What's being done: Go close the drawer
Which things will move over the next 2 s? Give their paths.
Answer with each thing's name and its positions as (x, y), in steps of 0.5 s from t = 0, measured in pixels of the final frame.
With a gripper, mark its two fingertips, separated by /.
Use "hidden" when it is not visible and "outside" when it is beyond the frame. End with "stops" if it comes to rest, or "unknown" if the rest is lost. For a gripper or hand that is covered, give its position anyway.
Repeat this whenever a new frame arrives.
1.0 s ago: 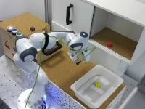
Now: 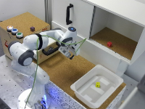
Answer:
gripper: (74, 55)/(68, 50) (73, 55)/(67, 50) (70, 53)/(64, 49) (65, 50)/(59, 47) (60, 48)/(58, 47)

